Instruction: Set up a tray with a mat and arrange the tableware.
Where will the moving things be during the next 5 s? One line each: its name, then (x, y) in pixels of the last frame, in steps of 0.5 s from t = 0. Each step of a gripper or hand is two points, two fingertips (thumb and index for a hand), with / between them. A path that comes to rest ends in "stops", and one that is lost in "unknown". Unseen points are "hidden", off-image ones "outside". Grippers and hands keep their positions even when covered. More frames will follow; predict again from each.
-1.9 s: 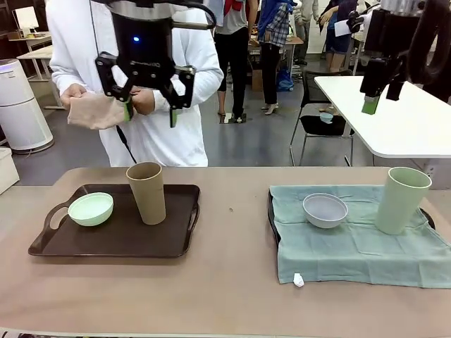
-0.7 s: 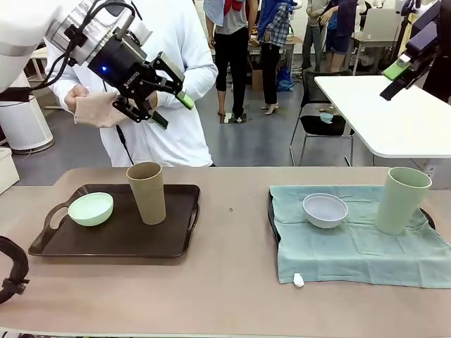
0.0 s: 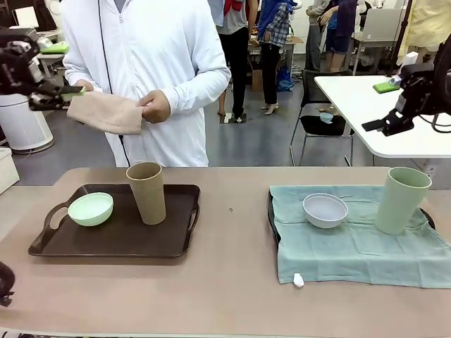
beige cloth mat: (106, 113) (106, 107) (112, 112) (119, 118) (122, 122) (125, 120) (123, 117) (116, 107) (117, 108) (119, 115) (113, 113)
hand on the left: (89, 89)/(82, 95) (87, 80)/(80, 84) (99, 79)/(94, 85) (111, 79)/(109, 86) (115, 84)/(117, 90) (110, 86)/(113, 92) (106, 77)/(110, 88) (66, 73)/(70, 81) (67, 60)/(72, 68) (92, 34)/(94, 43) (103, 43)/(107, 52)
hand on the right: (140, 103)/(142, 112) (138, 113)/(136, 122) (128, 98)/(130, 107) (118, 83)/(124, 92) (120, 86)/(125, 93) (123, 87)/(129, 94) (130, 87)/(133, 94) (151, 87)/(154, 95) (150, 96)/(152, 103) (133, 93)/(132, 101) (112, 55)/(107, 65)
robot's left gripper: (67, 55)/(82, 92) (74, 56)/(88, 93) (71, 56)/(86, 93) (72, 56)/(86, 93) (80, 77)/(79, 105) (36, 100)/(12, 108) (50, 107)/(26, 112) (61, 137)/(34, 129) (63, 126)/(36, 119) (69, 151)/(43, 148) (70, 157)/(44, 155)
robot's right gripper: (366, 128)/(376, 92) (365, 129)/(374, 93) (364, 128)/(374, 93) (364, 128)/(374, 92) (315, 137)/(307, 122) (238, 155)/(233, 167) (236, 155)/(230, 166) (171, 185)/(171, 200) (171, 178)/(170, 193) (165, 192)/(166, 210) (162, 190)/(161, 209)

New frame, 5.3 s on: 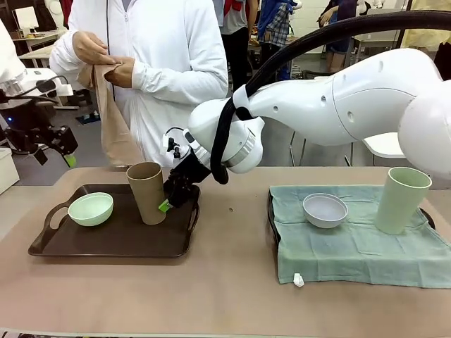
tall brown cup: (147, 192) (147, 192) (144, 194) (142, 195) (141, 195) (140, 195) (140, 195) (140, 195) (140, 195) (136, 199) (135, 199)
beige cloth mat: (114, 118) (111, 125) (107, 122) (106, 121) (105, 120) (97, 99) (103, 92) (111, 100) (120, 109) (121, 113) (123, 116)
hand on the left: (106, 48)/(114, 61) (85, 54)/(87, 63) (94, 53)/(94, 61) (98, 56)/(96, 63) (86, 56)/(88, 63) (46, 37)/(54, 49) (34, 30)/(41, 42) (73, 31)/(75, 40) (113, 32)/(109, 38) (106, 39)/(105, 44) (106, 66)/(110, 74)
hand on the right: (111, 58)/(105, 73) (105, 65)/(109, 73) (105, 60)/(103, 70) (103, 59)/(99, 70) (105, 59)/(103, 66) (135, 43)/(137, 50) (152, 42)/(159, 48) (131, 42)/(132, 48) (109, 42)/(106, 48) (108, 40)/(104, 47) (105, 58)/(109, 64)
robot's left gripper: (71, 163)/(45, 161) (70, 177)/(44, 174) (76, 185)/(51, 184) (86, 196)/(62, 196) (95, 199)/(71, 200) (98, 204)/(75, 204) (98, 193)/(75, 193) (86, 189)/(62, 188) (84, 203)/(60, 201) (80, 209)/(68, 208) (78, 209)/(72, 209)
robot's right gripper: (162, 190)/(161, 209) (159, 188)/(153, 206) (150, 195)/(146, 214) (149, 197)/(145, 217) (147, 195)/(143, 214) (146, 194)/(142, 213) (146, 195)/(143, 215) (146, 196)/(143, 216) (146, 196)/(143, 216) (140, 203)/(139, 214) (139, 203)/(139, 215)

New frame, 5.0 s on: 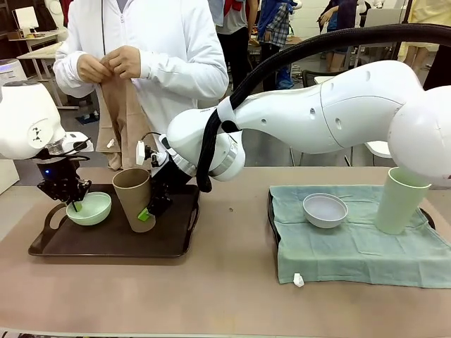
light green bowl: (89, 208) (92, 205) (89, 163) (85, 111) (81, 100) (81, 100) (81, 100) (81, 100) (81, 100) (81, 101) (85, 146)
tall brown cup: (135, 199) (135, 199) (132, 158) (127, 108) (124, 99) (124, 100) (124, 100) (124, 100) (124, 100) (124, 101) (139, 128)
beige cloth mat: (123, 116) (121, 115) (128, 119) (137, 125) (120, 182) (112, 218) (114, 232) stops
hand on the left: (106, 66)/(110, 74) (94, 92)/(90, 97) (85, 91)/(80, 97) (76, 83)/(73, 90) (43, 173)/(37, 185) (21, 225)/(29, 230) (45, 208)/(44, 221) (96, 135)/(93, 144) (113, 126)/(116, 132) (116, 157)/(114, 165) (129, 165)/(126, 175)
hand on the right: (105, 58)/(109, 64) (133, 65)/(136, 72) (155, 76)/(157, 84) (176, 87)/(178, 96) (182, 182)/(181, 192) (181, 230)/(179, 240) (200, 205)/(198, 221) (226, 136)/(217, 143) (232, 149)/(223, 155) (226, 163)/(226, 171) (210, 168)/(214, 177)
robot's left gripper: (78, 209)/(72, 209) (76, 205)/(75, 205) (80, 179)/(78, 179) (68, 110)/(66, 110) (63, 99)/(61, 99) (64, 100)/(62, 100) (64, 100)/(62, 100) (64, 100)/(62, 100) (64, 100)/(62, 100) (64, 100)/(62, 100) (68, 150)/(66, 150)
robot's right gripper: (139, 203)/(139, 215) (138, 209)/(138, 211) (143, 173)/(141, 190) (137, 112)/(131, 129) (137, 103)/(130, 120) (138, 105)/(130, 122) (137, 105)/(130, 122) (137, 105)/(130, 122) (137, 105)/(130, 122) (137, 105)/(130, 122) (152, 135)/(144, 151)

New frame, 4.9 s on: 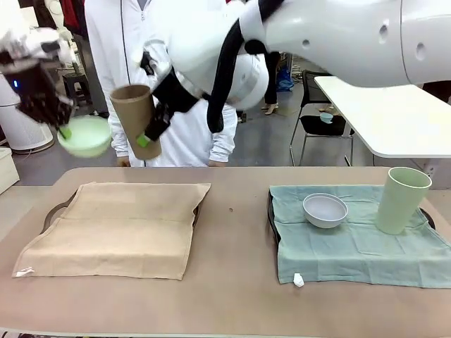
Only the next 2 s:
light green bowl: (85, 137) (86, 184) (96, 192) (105, 205) (107, 211)
tall brown cup: (136, 120) (149, 161) (148, 164) (151, 182) (154, 196)
hand on the left: (129, 165)/(126, 175) (129, 165)/(126, 175) (113, 168)/(110, 177) (105, 172)/(101, 181) (105, 174)/(101, 183)
hand on the right: (210, 168)/(214, 177) (210, 168)/(214, 177) (200, 171)/(204, 180) (196, 173)/(200, 182) (196, 174)/(200, 184)
robot's left gripper: (67, 132)/(65, 132) (68, 183)/(67, 183) (76, 188)/(75, 188) (93, 209)/(91, 209) (95, 210)/(88, 210)
robot's right gripper: (147, 123)/(139, 140) (157, 163)/(149, 179) (155, 164)/(148, 180) (156, 184)/(152, 200) (160, 199)/(155, 216)

